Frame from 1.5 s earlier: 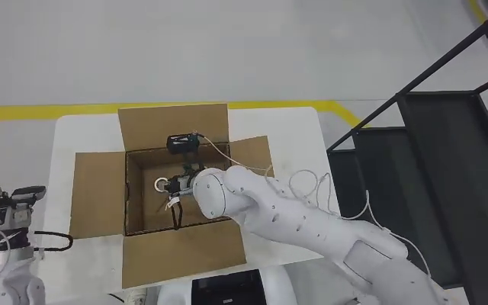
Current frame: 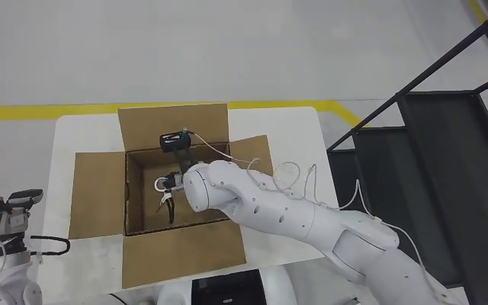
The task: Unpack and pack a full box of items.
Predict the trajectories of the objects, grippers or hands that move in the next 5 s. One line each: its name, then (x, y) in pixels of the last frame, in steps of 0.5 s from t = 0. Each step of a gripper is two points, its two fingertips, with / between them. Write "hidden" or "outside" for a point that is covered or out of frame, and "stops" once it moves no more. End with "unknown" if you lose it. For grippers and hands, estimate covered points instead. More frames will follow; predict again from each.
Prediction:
green T-handle hex key: (175, 191) (175, 191) (175, 191) (175, 191) (175, 191) (175, 191) (174, 193) (173, 194) (173, 193) (178, 193) (191, 195)
robot's right gripper: (156, 183)/(203, 170) (165, 191)/(202, 166) (171, 193)/(202, 164) (174, 191)/(203, 160) (178, 196)/(199, 161) (185, 186)/(195, 169) (186, 183)/(196, 170) (189, 178)/(189, 177) (182, 175)/(183, 174) (197, 177)/(198, 176) (209, 179)/(209, 178)

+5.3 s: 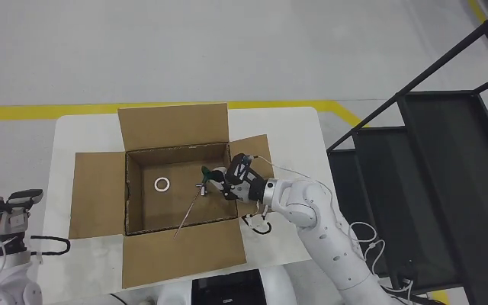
green T-handle hex key: (196, 197) (232, 173) (268, 149) (300, 131) (311, 131) (301, 143) (294, 152) (295, 156) (296, 157) (296, 157) hidden
robot's right gripper: (209, 179)/(210, 178) (209, 179)/(210, 178) (247, 161)/(248, 160) (317, 130)/(317, 130) (322, 141)/(322, 141) (309, 155)/(309, 155) (304, 161)/(305, 162) (299, 147)/(325, 160) (299, 127)/(319, 122) (234, 152)/(257, 125) (193, 197)/(215, 157)

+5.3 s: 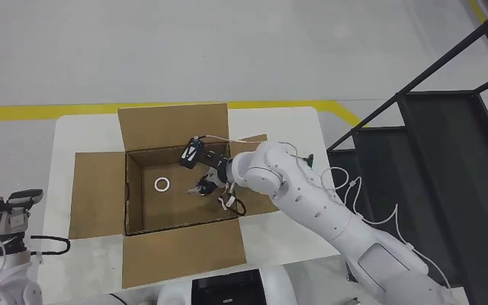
small metal bracket: hidden hidden hidden hidden hidden hidden hidden (206, 183) (255, 185) (288, 187) (287, 188)
robot's right gripper: (189, 196)/(210, 157) (189, 196)/(210, 157) (181, 203)/(197, 159) (189, 202)/(199, 165) (195, 199)/(202, 175) (195, 182)/(195, 182) (178, 171)/(179, 171) (204, 173)/(204, 173) (256, 175)/(257, 175) (291, 178)/(291, 178) (289, 182)/(290, 181)

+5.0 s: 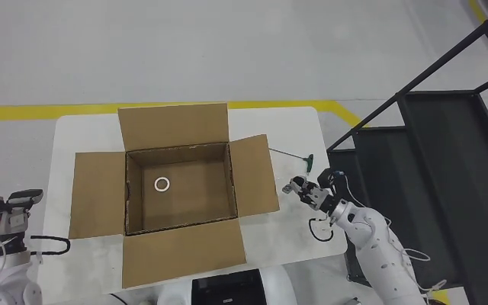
small metal bracket: (287, 188) (291, 195) (296, 199) (302, 207) (302, 207) (302, 207) hidden hidden hidden hidden hidden
robot's right gripper: (289, 182)/(290, 181) (293, 189)/(293, 189) (290, 192)/(304, 186) (297, 188)/(320, 165) (249, 197)/(268, 143) (196, 196)/(206, 144) (195, 192)/(200, 146) (190, 200)/(190, 155) (190, 200)/(190, 155) (181, 204)/(174, 159) (163, 207)/(157, 169)

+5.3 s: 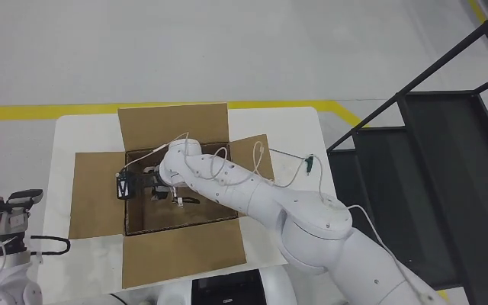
robot's left gripper: (29, 185)/outside (29, 185)/outside (29, 185)/outside (29, 185)/outside (29, 185)/outside (27, 185)/outside outside outside stops
robot's right gripper: (154, 203)/(152, 169) (158, 191)/(159, 172) (161, 189)/(162, 173) (155, 202)/(155, 166) (151, 201)/(149, 158) (159, 198)/(156, 155) (159, 198)/(156, 155) (159, 198)/(156, 155) (157, 200)/(154, 157) (169, 212)/(167, 172) (155, 212)/(161, 170)

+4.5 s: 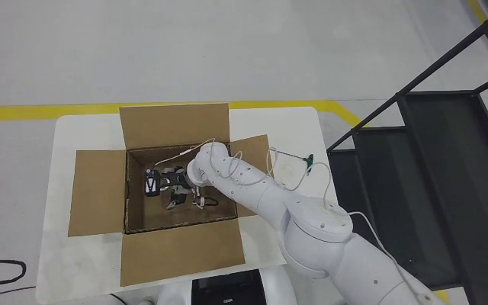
white tape ring: (162, 184) (162, 184) (162, 184) (162, 184) (162, 184) (162, 184) (162, 184) (163, 182) (165, 178) (174, 181) (175, 183)
robot's right gripper: (169, 212)/(167, 172) (155, 212)/(161, 170) (155, 206)/(165, 165) (154, 206)/(165, 165) (153, 197)/(161, 174) (158, 186)/(167, 172) (161, 189)/(168, 176) (164, 177)/(164, 176) (166, 172)/(166, 172) (175, 178)/(175, 177) (169, 200)/(183, 168)

